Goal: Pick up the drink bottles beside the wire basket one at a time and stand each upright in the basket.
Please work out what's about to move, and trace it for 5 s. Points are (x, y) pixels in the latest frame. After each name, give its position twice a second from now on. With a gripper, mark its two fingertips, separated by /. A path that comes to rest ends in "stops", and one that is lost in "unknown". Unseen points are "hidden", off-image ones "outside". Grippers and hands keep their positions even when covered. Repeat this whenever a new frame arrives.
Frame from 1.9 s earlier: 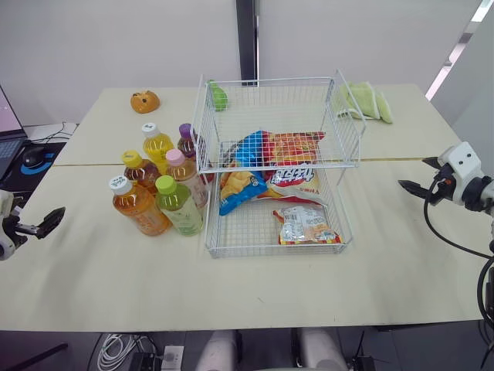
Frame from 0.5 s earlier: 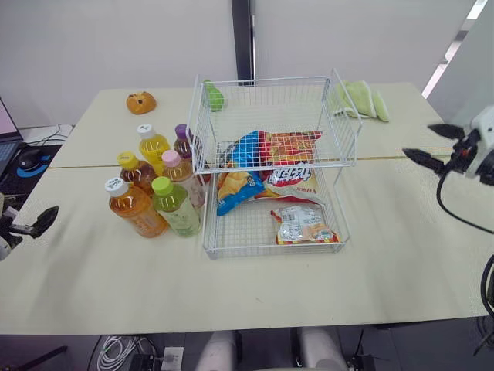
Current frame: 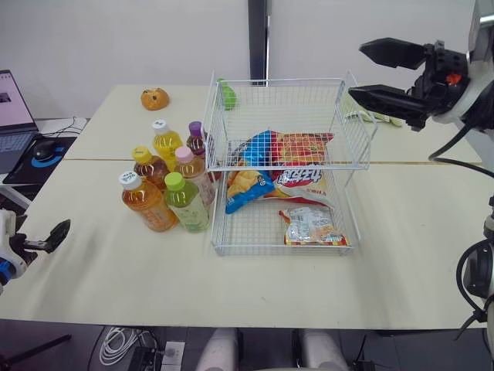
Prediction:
orange drink bottle with white cap: (148, 203) (145, 205) (147, 203) (147, 203) (145, 204) (145, 204) (145, 204) (134, 201) (108, 173) (94, 115) (126, 64)
left gripper: (27, 215)/(70, 220) (41, 230)/(83, 231) (29, 228)/(75, 229) (55, 195)/(98, 204) (93, 176)/(133, 187) (111, 171)/(139, 180) (124, 168)/(142, 175) (114, 163)/(130, 170) (84, 122)/(99, 132) (67, 46)/(81, 58) (90, 0)/(103, 2)
right gripper: (359, 49)/(348, 90) (294, 100)/(298, 156) (287, 94)/(291, 153) (277, 85)/(283, 145) (276, 79)/(279, 140) (275, 81)/(279, 143) (276, 81)/(280, 144) (279, 81)/(282, 143) (280, 86)/(282, 146) (283, 86)/(281, 143) (303, 66)/(291, 117)

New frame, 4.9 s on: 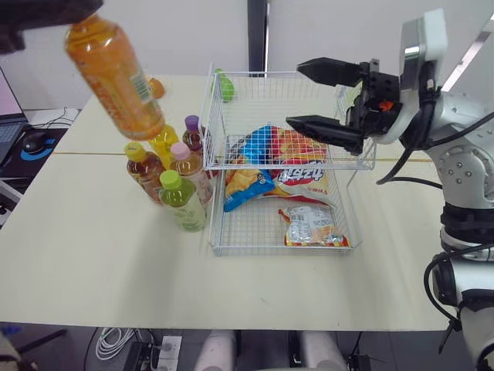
orange drink bottle with white cap: (113, 71) (178, 36) (243, 39) (288, 55) (311, 66) (314, 72) (310, 75) (305, 76) (303, 77) (313, 80) (316, 82)
left gripper: (90, 0)/(103, 2) outside (276, 0)/(287, 0) (299, 3)/(310, 11) (325, 8)/(337, 21) (330, 4)/(353, 20) outside outside (16, 97)/(59, 102) (29, 196)/(73, 194) (46, 213)/(90, 210)
right gripper: (296, 67)/(286, 119) (331, 60)/(313, 108) (363, 62)/(337, 107) (373, 68)/(345, 111) (372, 73)/(343, 114) (371, 73)/(342, 115) (364, 74)/(337, 116) (338, 76)/(318, 121) (306, 81)/(294, 131) (288, 98)/(286, 151) (279, 99)/(278, 151)

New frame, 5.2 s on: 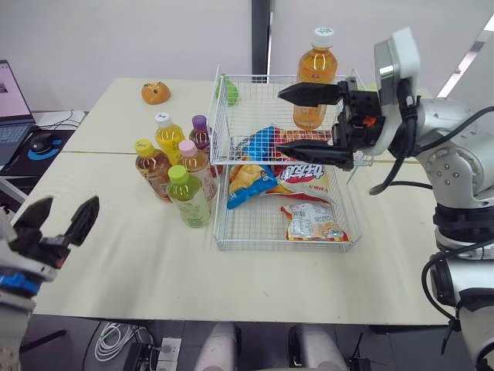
orange drink bottle with white cap: (316, 82) (312, 80) (310, 80) (310, 80) (310, 80) (310, 80) (310, 80) (308, 79) (306, 77) stops
brown tea bottle with yellow cap: (157, 172) (154, 173) (151, 173) (150, 173) (140, 164) (120, 145) (101, 125) (105, 91) (144, 37) (211, 22) (242, 60)
yellow drink bottle with white cap: (173, 144) (169, 145) (168, 145) (168, 145) (167, 144) (166, 144) (166, 144) (164, 144) (161, 145) stops
left gripper: (53, 197)/(98, 196) (92, 151)/(133, 156) (117, 144)/(154, 151) (128, 138)/(156, 144) (129, 126)/(144, 131) (111, 97)/(125, 105) (93, 68)/(106, 80) (83, 51)/(94, 64) outside outside (252, 2)/(262, 15)
right gripper: (277, 94)/(275, 147) (285, 87)/(277, 138) (291, 86)/(280, 137) (294, 85)/(282, 136) (295, 84)/(283, 135) (294, 84)/(282, 135) (293, 84)/(281, 135) (297, 82)/(283, 133) (310, 78)/(290, 127) (321, 71)/(299, 118) (324, 70)/(299, 117)

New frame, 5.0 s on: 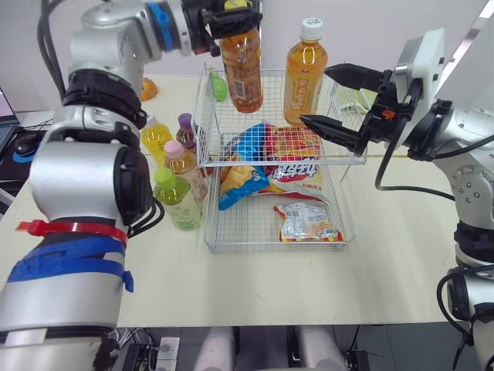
brown tea bottle with yellow cap: (242, 60) (252, 69) (263, 79) (262, 80) (258, 80) (264, 82) (270, 84) (269, 84) (266, 83) stops
left gripper: (252, 2)/(262, 15) (264, 10)/(278, 26) (275, 18)/(293, 36) (216, 11)/(237, 21) (139, 0)/(164, 0) (88, 97)/(122, 93) (36, 194)/(79, 185) (63, 176)/(104, 172) (110, 129)/(146, 132) (131, 113)/(166, 120) (141, 111)/(171, 118)
right gripper: (324, 70)/(299, 117) (325, 71)/(300, 117) (326, 71)/(301, 117) (320, 74)/(298, 120) (313, 77)/(295, 125) (299, 83)/(285, 132) (285, 88)/(275, 138) (285, 86)/(274, 137) (288, 83)/(275, 134) (295, 79)/(279, 129) (296, 79)/(280, 130)

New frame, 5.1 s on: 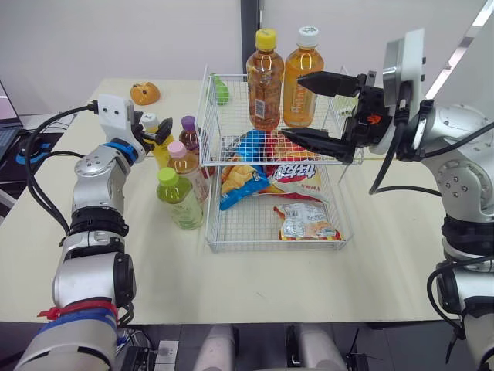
yellow drink bottle with white cap: (163, 145) (161, 145) (137, 141) (117, 113) (147, 80) (177, 47) (203, 28) (214, 61) (220, 74) (221, 76) (222, 77)
left gripper: (143, 111)/(172, 117) (151, 111)/(166, 114) (126, 99)/(139, 104) (112, 56)/(124, 66) outside outside outside (222, 9)/(235, 21) (228, 17)/(240, 29) (227, 12)/(244, 30) (222, 2)/(247, 29)

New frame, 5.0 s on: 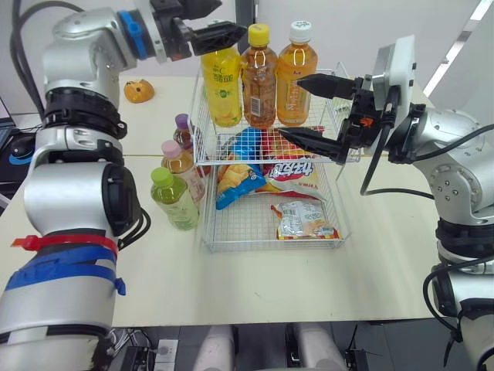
left gripper: (222, 2)/(247, 29) (118, 69)/(150, 84) (14, 135)/(52, 139) (15, 212)/(62, 205) (28, 228)/(76, 220) (54, 224)/(100, 220) (101, 208)/(146, 214) (130, 183)/(171, 193) (149, 169)/(188, 180) (156, 162)/(194, 174) (164, 165)/(187, 172)
right gripper: (296, 81)/(278, 129) (287, 84)/(273, 134) (278, 87)/(269, 138) (266, 98)/(264, 154) (253, 110)/(259, 170) (252, 111)/(257, 170) (251, 111)/(255, 169) (255, 111)/(259, 168) (255, 108)/(259, 165) (259, 105)/(260, 164) (259, 105)/(259, 162)

